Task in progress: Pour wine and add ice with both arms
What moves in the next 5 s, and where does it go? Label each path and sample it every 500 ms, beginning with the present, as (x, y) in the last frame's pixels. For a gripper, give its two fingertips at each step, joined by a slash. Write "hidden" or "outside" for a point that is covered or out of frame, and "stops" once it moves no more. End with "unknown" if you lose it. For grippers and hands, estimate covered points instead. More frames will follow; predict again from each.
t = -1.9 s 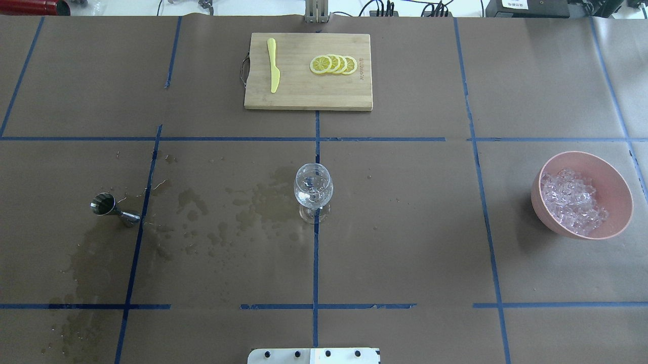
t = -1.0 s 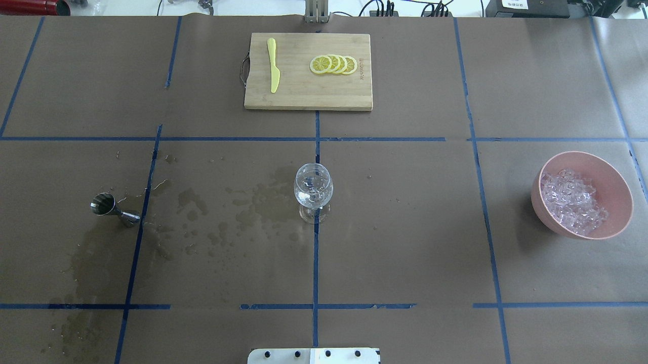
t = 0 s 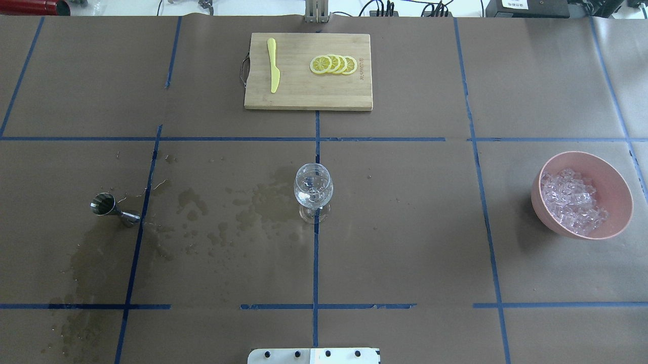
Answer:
robot's left gripper: outside outside outside outside outside/(10, 121) (37, 121)/(73, 139) (63, 147)/(102, 162) (78, 175)/(117, 186) (84, 188)/(123, 199) (96, 197)/(133, 206) (105, 203)/(141, 212)

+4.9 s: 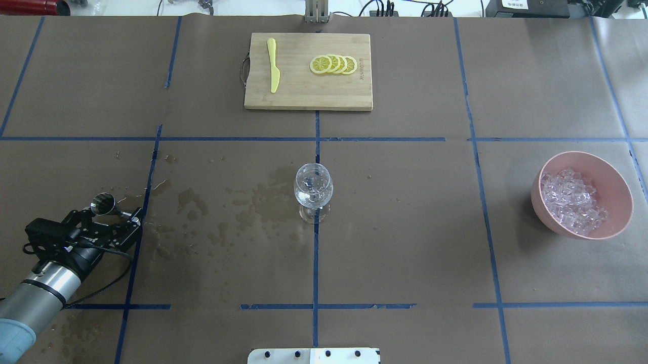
robot's left gripper: (104, 202)/(140, 211) (106, 203)/(140, 211) (115, 202)/(135, 206) (115, 202)/(133, 207) (113, 203)/(132, 207) (111, 203)/(130, 207) (110, 203)/(129, 207) (112, 206)/(131, 210) (114, 206)/(131, 210) (118, 205)/(126, 207) (118, 202)/(126, 204)

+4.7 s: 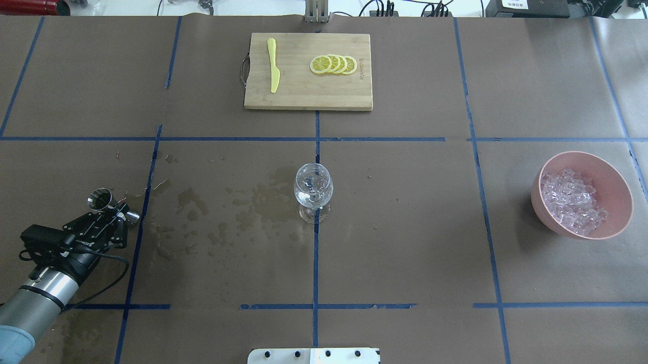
steel jigger: (112, 206) (125, 205) (137, 205) (159, 199) (198, 170) (236, 153) (268, 158) (281, 175) (284, 184) stops
robot's left gripper: (118, 204)/(126, 206) (114, 198)/(123, 201) (130, 194)/(139, 200) (170, 199)/(175, 208) (204, 172)/(208, 181) (240, 158)/(244, 167) (270, 164)/(274, 173) (277, 184)/(281, 193) (279, 196)/(283, 206) stops

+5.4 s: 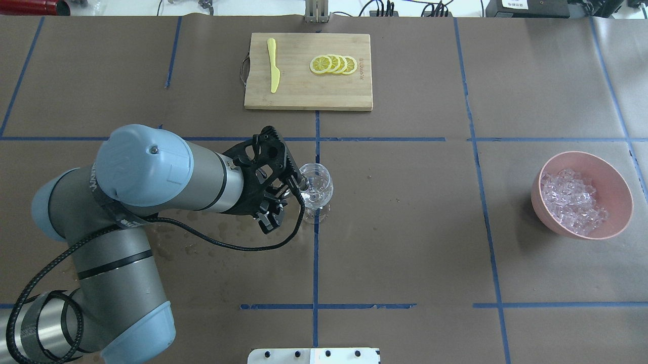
robot's left gripper: (278, 196)/(283, 206) (277, 197)/(281, 206) (276, 197)/(281, 207) (277, 196)/(282, 205) (271, 195)/(276, 205) (269, 188)/(274, 198) (269, 182)/(275, 191) (268, 187)/(273, 196) (267, 195)/(272, 205) stops

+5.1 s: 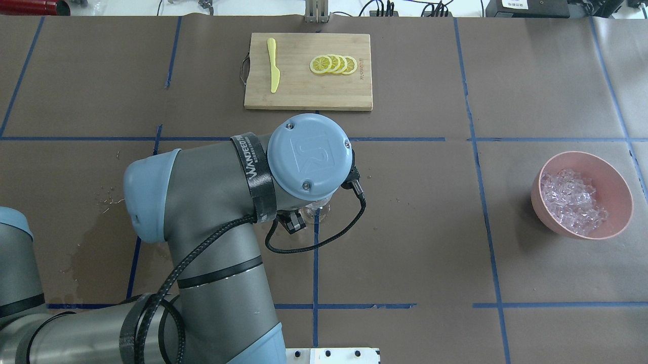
steel jigger: (293, 184) (294, 181) (297, 179) (297, 179) (296, 177) (284, 171) (256, 158) (216, 145) (172, 141) (135, 146) (110, 157)
robot's left gripper: (270, 196)/(274, 206) (270, 196)/(275, 206) (272, 190)/(277, 200) (272, 190)/(277, 200) (273, 189)/(277, 199) (274, 184)/(279, 195) (247, 168)/(253, 180) (203, 152)/(209, 163) (173, 148)/(181, 159) (129, 146)/(137, 154) (101, 146)/(110, 152)

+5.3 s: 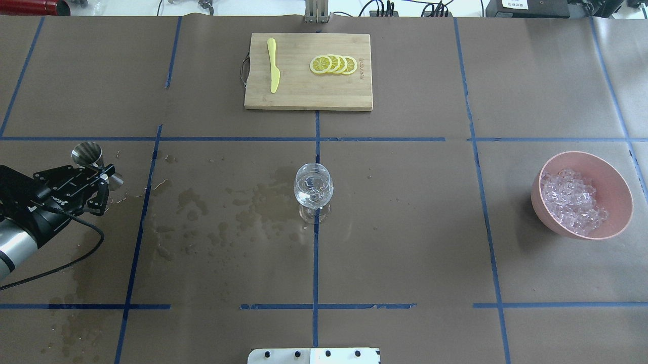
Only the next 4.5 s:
steel jigger: (95, 164) (98, 186) (103, 204) (111, 209) (115, 213) stops
robot's left gripper: (105, 163)/(113, 168) (106, 193)/(114, 196) (106, 202)/(115, 204) (119, 207)/(128, 210) (121, 211)/(129, 213) (121, 214)/(130, 216) (105, 214)/(139, 222) (94, 207)/(132, 215) (89, 202)/(126, 209) (82, 194)/(121, 204)

